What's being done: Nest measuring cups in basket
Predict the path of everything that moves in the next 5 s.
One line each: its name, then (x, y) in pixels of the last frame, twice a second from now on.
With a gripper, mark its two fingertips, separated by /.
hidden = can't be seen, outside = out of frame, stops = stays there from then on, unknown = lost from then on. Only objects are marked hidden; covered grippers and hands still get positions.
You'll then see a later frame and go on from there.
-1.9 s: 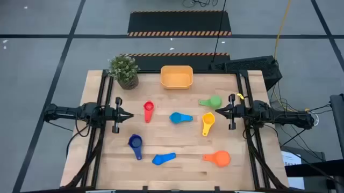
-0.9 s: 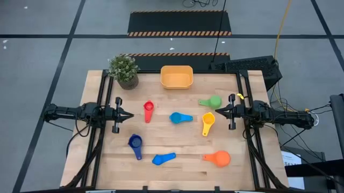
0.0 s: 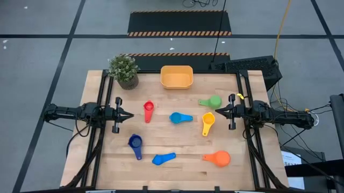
robot's left gripper: (134, 115)/(134, 116) (134, 115)/(134, 116) (134, 115)/(134, 116) (134, 115)/(134, 116) (130, 109)/(130, 110) (130, 96)/(130, 97) (150, 91)/(151, 92) (172, 102)/(172, 103) (171, 100)/(172, 101) (171, 102)/(171, 103) (172, 112)/(172, 113)
robot's right gripper: (214, 112)/(214, 112) (214, 112)/(214, 112) (214, 112)/(214, 112) (214, 112)/(214, 112) (214, 112)/(214, 112) (214, 112)/(214, 112) (214, 112)/(214, 112) (214, 112)/(214, 112) (219, 107)/(219, 107) (223, 95)/(223, 95) (215, 96)/(215, 96)

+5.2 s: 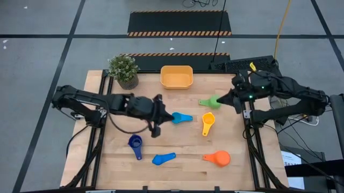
robot's left gripper: (175, 120)/(175, 121) (198, 140)/(198, 141) (203, 153)/(203, 154) (203, 151)/(201, 155) (207, 148)/(201, 155) (206, 148)/(201, 154) (207, 149)/(200, 157) (209, 150)/(201, 156) (206, 151)/(198, 156) (206, 150)/(199, 152) (203, 151)/(199, 152)
robot's right gripper: (217, 102)/(217, 102) (231, 123)/(231, 123) (233, 132)/(233, 132) (226, 141)/(226, 141) (229, 145)/(229, 145) (236, 154)/(236, 154) (233, 156)/(233, 156) (232, 161)/(232, 161) (227, 163)/(227, 163) stops

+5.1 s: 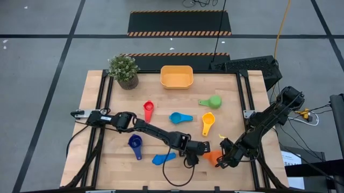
orange measuring cup: (214, 158) (216, 157) (217, 153) (218, 144) (215, 142) (215, 141) (200, 129) (188, 129) (185, 130) stops
robot's left gripper: (202, 153)/(199, 153) (201, 154)/(201, 154) (204, 153)/(204, 154) (209, 151)/(208, 151) (213, 151)/(213, 151) (214, 141)/(214, 141) (188, 126)/(188, 126) (176, 130)/(176, 130) (176, 132)/(176, 132) stops
robot's right gripper: (228, 163)/(228, 163) (227, 165)/(227, 165) (220, 142)/(220, 142) (225, 125)/(225, 125) (230, 118)/(230, 118) (230, 119)/(230, 119) (227, 117)/(227, 117) (225, 113)/(225, 113) (220, 114)/(220, 114) (218, 110)/(218, 110) (218, 108)/(218, 108)

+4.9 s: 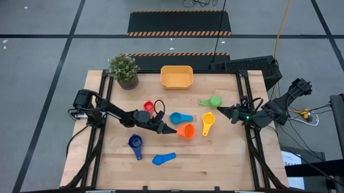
orange measuring cup: (186, 131) (189, 135) stops
robot's left gripper: (177, 132)/(177, 132) (181, 136)/(181, 136) (183, 137)/(183, 137) (178, 138)/(179, 139) (176, 141)/(179, 142) (175, 138)/(179, 140) (167, 125)/(171, 130) (165, 117)/(168, 120) (168, 114)/(172, 115) (168, 112)/(171, 112) (167, 111)/(171, 112)
robot's right gripper: (218, 108)/(218, 108) (218, 108)/(218, 108) (217, 111)/(217, 111) (217, 112)/(217, 112) (211, 111)/(212, 110) (202, 109)/(203, 108) (195, 110)/(198, 108) (194, 102)/(198, 95) (200, 97)/(201, 90) (200, 100)/(199, 92) (200, 105)/(199, 97)

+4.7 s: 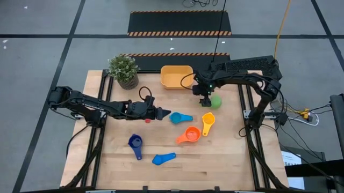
green measuring cup: (212, 102) (212, 102) (212, 102) (213, 103) (216, 103) (217, 105) (213, 112) (206, 114) (200, 112) (194, 110) (189, 109)
robot's left gripper: (167, 111)/(171, 111) (167, 113)/(171, 113) (167, 116)/(171, 117) (167, 116)/(171, 117) (167, 116)/(171, 117) (170, 115)/(173, 116) (172, 114)/(174, 117) (174, 106)/(175, 108) (175, 100)/(173, 102) (175, 99)/(172, 102) (174, 93)/(171, 96)
robot's right gripper: (200, 103)/(199, 95) (200, 105)/(199, 97) (204, 110)/(204, 104) (203, 107)/(203, 104) (205, 105)/(205, 102) (203, 104)/(204, 101) (198, 109)/(198, 107) (194, 109)/(193, 107) (191, 103)/(190, 102) (191, 92)/(188, 92) (183, 90)/(180, 91)

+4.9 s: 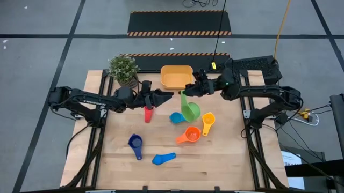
green measuring cup: (189, 109) (187, 109) (184, 109) (181, 109) (179, 102) (177, 94) (175, 89) (173, 85) (171, 81) stops
robot's left gripper: (174, 94)/(172, 97) (175, 97)/(171, 100) (176, 97)/(173, 100) (181, 100)/(179, 102) (180, 99)/(180, 100) (178, 87)/(178, 87) (172, 74)/(172, 74) (168, 70)/(168, 70) stops
robot's right gripper: (184, 92)/(181, 92) (177, 91)/(174, 92) (176, 91)/(174, 91) (176, 91)/(174, 91) (176, 90)/(174, 91) (185, 79)/(183, 78) (190, 87)/(190, 85) (186, 90)/(187, 86) (179, 91)/(179, 88) (179, 87)/(180, 86) (180, 87)/(180, 87)

